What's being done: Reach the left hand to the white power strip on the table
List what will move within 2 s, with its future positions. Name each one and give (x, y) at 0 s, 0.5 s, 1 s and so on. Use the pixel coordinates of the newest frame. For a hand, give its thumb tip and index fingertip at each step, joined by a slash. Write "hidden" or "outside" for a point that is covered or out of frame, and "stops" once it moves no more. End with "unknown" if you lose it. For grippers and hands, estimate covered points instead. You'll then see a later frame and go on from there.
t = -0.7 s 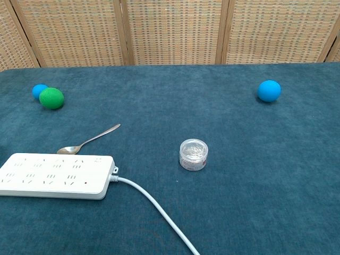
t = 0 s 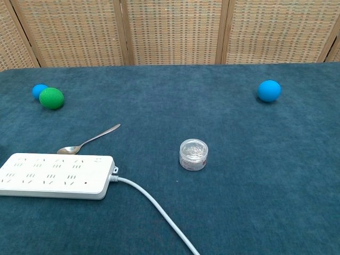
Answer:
left robot hand: outside (5, 156)/(41, 139) (40, 172)/(75, 166) (55, 176)/(86, 171) (61, 177)/(91, 174)

